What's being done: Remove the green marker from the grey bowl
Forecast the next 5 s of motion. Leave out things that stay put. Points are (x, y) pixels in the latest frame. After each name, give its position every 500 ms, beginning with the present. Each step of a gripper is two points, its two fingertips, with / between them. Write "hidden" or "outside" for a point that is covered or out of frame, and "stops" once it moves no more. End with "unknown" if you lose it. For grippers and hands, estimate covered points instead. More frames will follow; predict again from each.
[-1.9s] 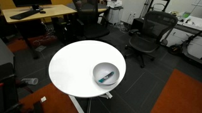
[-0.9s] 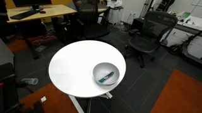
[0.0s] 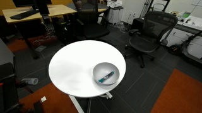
gripper: (49, 23)/(44, 15) (69, 33)/(63, 24) (86, 45)/(78, 35) (98, 57)/(89, 47) (105, 65)/(97, 55) (110, 71)/(101, 61) (113, 76)/(104, 66) (113, 79)/(105, 70) (111, 80)/(105, 73) (109, 78)/(107, 76) (110, 75)/(109, 74)

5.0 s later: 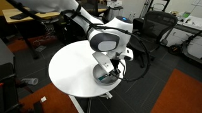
green marker: (106, 75) (106, 65) (96, 50) (87, 43) (83, 41) (85, 47) (88, 52) (89, 56) (90, 57) (88, 55) (88, 56)
gripper: (110, 75)/(109, 74) (112, 65)/(110, 63) (103, 49)/(101, 48) (91, 40)/(90, 39) (86, 39)/(84, 38) (89, 46)/(88, 45) (92, 51)/(91, 50) (93, 55)/(92, 54) (95, 56)/(90, 53) (96, 49)/(89, 45) (89, 41)/(82, 36)

